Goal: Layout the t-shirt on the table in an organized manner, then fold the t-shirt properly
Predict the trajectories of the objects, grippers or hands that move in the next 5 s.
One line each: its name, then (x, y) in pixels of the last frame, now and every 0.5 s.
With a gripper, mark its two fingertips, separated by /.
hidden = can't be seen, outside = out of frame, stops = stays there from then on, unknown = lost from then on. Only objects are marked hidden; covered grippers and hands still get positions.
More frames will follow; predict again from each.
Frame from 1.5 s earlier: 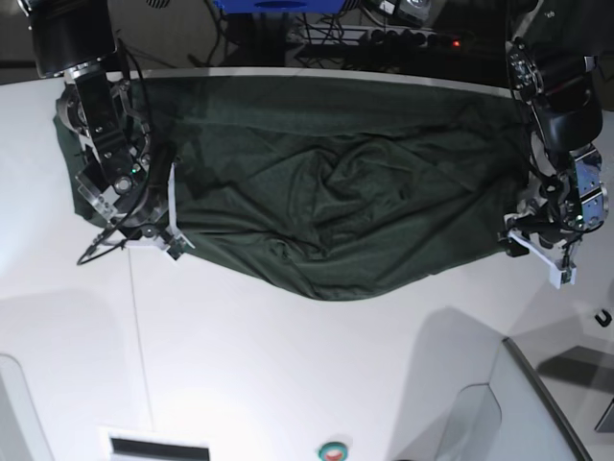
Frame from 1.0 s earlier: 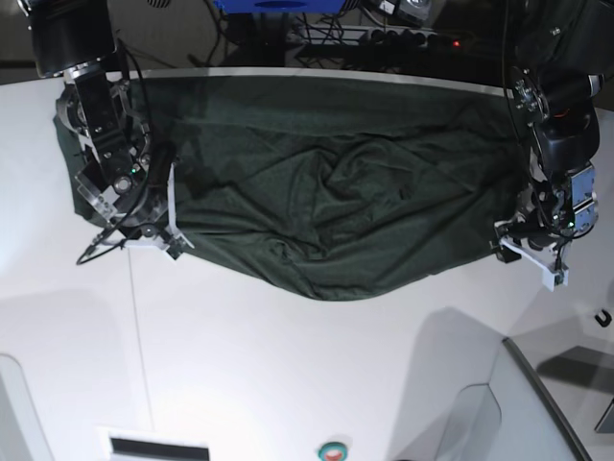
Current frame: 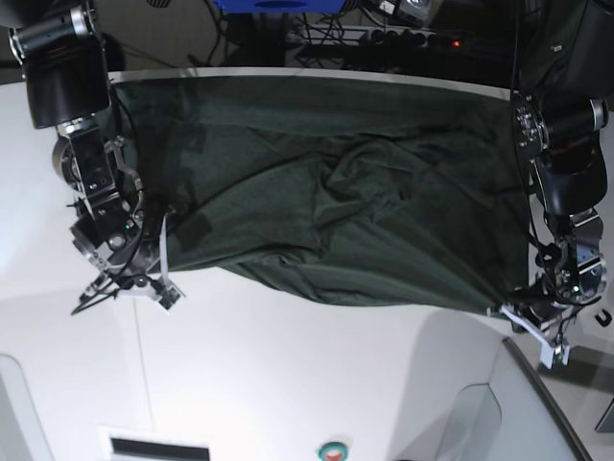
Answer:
dark green t-shirt: (321, 186) (318, 186) (315, 186) (311, 184) (305, 175) (304, 167) (300, 161) (296, 158) stops
robot's left gripper: (518, 323)/(516, 323) (521, 335)/(520, 335) (517, 303)/(515, 302) (516, 268)/(514, 268) (539, 220)/(537, 220) (533, 197)/(532, 197) (533, 186)/(531, 186) (533, 186)/(531, 186) (538, 184)/(536, 184) (540, 192)/(538, 191) (527, 188)/(526, 187)
robot's right gripper: (151, 272)/(151, 273) (130, 284)/(129, 284) (132, 272)/(132, 273) (115, 273)/(115, 273) (110, 247)/(110, 247) (111, 221)/(110, 221) (104, 196)/(104, 196) (112, 173)/(112, 173) (112, 172)/(112, 172) (102, 170)/(102, 170) (116, 161)/(101, 167)

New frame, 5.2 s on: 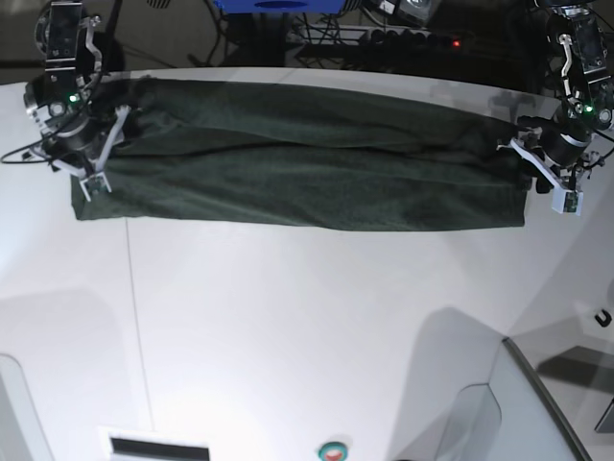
dark green t-shirt: (296, 157) (296, 157) (296, 157) (296, 157) (298, 157) (297, 156) (268, 156) (255, 156) (249, 156) stops
robot's left gripper: (537, 189)/(520, 187) (606, 192)/(568, 199) (573, 161)/(547, 175) (532, 175)/(504, 185) (514, 184)/(513, 184) (520, 193)/(518, 193) (423, 186)/(421, 185) (330, 182)/(328, 180) (299, 182)/(297, 181) (288, 177)/(286, 175) (289, 190)/(275, 183)
robot's right gripper: (116, 159)/(93, 168) (99, 183)/(74, 190) stops

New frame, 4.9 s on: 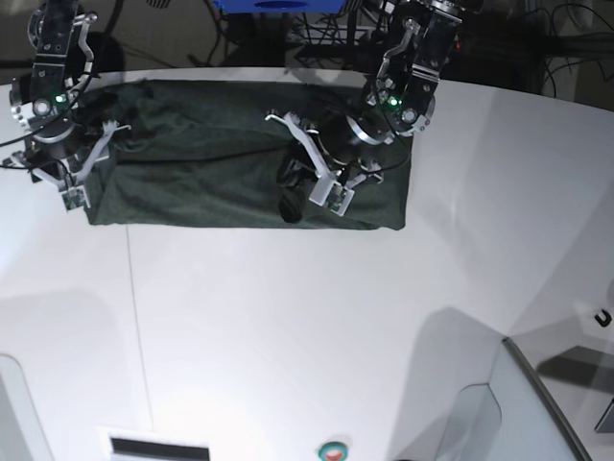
robot's left gripper: (284, 182)/(281, 180) (253, 177)/(224, 156) (458, 201)/(458, 201) (562, 134)/(562, 134) (558, 129)/(558, 129) (558, 128)/(558, 128) (555, 120)/(555, 120) (554, 125)/(554, 125) (554, 127)/(554, 127) (461, 168)/(461, 168) (398, 168)/(398, 168)
robot's right gripper: (100, 178)/(75, 186) (101, 178)/(76, 186) (195, 188)/(169, 204) (368, 151)/(350, 175) (361, 174)/(355, 181) (359, 161)/(344, 178) (341, 159)/(339, 161) (291, 130)/(289, 131) (304, 107)/(279, 128) (279, 149)/(275, 152) (277, 150)/(274, 152)

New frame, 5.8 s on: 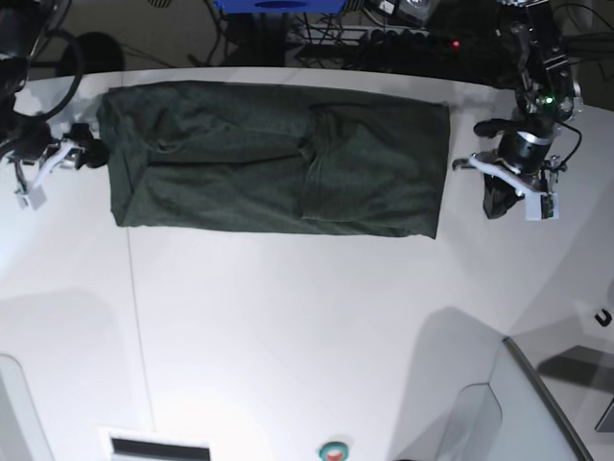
dark green t-shirt: (275, 159) (275, 159) (275, 159) (271, 159) (265, 158) (258, 156) (250, 152) stops
robot's left gripper: (494, 210)/(494, 210) (496, 167)/(496, 167) (447, 185)/(447, 185) (430, 185)/(430, 185) (400, 186)/(400, 186) (395, 184)/(395, 184) (339, 182)/(339, 182) (293, 178)/(293, 178) (286, 169)/(286, 169) (354, 194)/(354, 194) (491, 148)/(491, 148)
robot's right gripper: (107, 167)/(82, 163) (128, 169)/(105, 162) (149, 163)/(125, 158) (178, 163)/(155, 160) (179, 161)/(161, 158) (168, 156)/(166, 156) (169, 168)/(166, 168) (228, 164)/(225, 164) (273, 177)/(270, 177) (283, 169)/(257, 172) (199, 178)/(171, 184)

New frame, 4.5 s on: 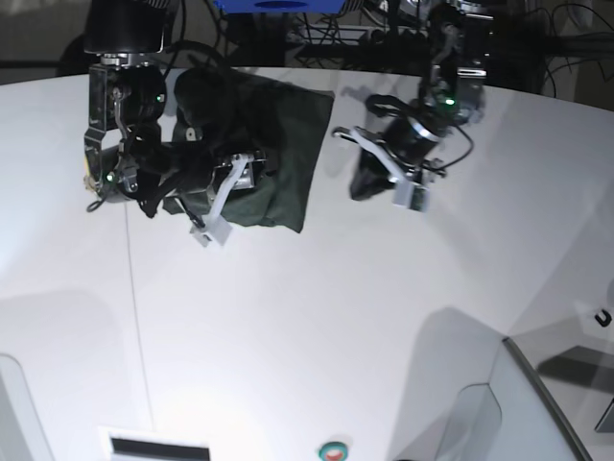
robot's left gripper: (354, 194)/(354, 194) (491, 148)/(491, 148) (514, 137)/(513, 137) (513, 137)/(513, 137) (511, 129)/(511, 129) stops
robot's right gripper: (283, 169)/(257, 172) (199, 178)/(171, 184) (216, 167)/(190, 173) (217, 193)/(190, 198) (216, 189)/(209, 191) (226, 184)/(208, 188) (223, 180)/(220, 181) (286, 137)/(284, 139) (319, 113)/(300, 128) (240, 189)/(218, 197) (236, 196)/(224, 200)

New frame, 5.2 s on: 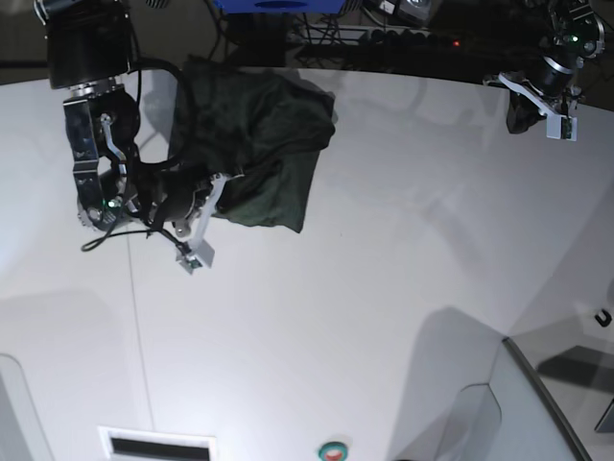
dark green t-shirt: (248, 144) (250, 144) (250, 145) (251, 148) (251, 146) (251, 146) (251, 146) (251, 146) (252, 146) (257, 145) (264, 145)
robot's left gripper: (512, 129)/(512, 129) (512, 128)/(512, 128) (512, 128)/(512, 128) (511, 128)/(511, 128) (431, 136)/(431, 136) (347, 124)/(321, 109) (352, 139)/(330, 128) (352, 149)/(330, 138) (343, 141)/(343, 140) (368, 131)/(368, 131) (382, 125)/(381, 125)
robot's right gripper: (233, 201)/(232, 202) (296, 202)/(294, 203) (318, 211)/(316, 212) (335, 215)/(313, 224) (254, 173)/(238, 182) (203, 145)/(188, 151) (204, 150)/(190, 156) (205, 150)/(190, 156) (204, 150)/(190, 156) (205, 151)/(190, 157) (208, 130)/(194, 136)

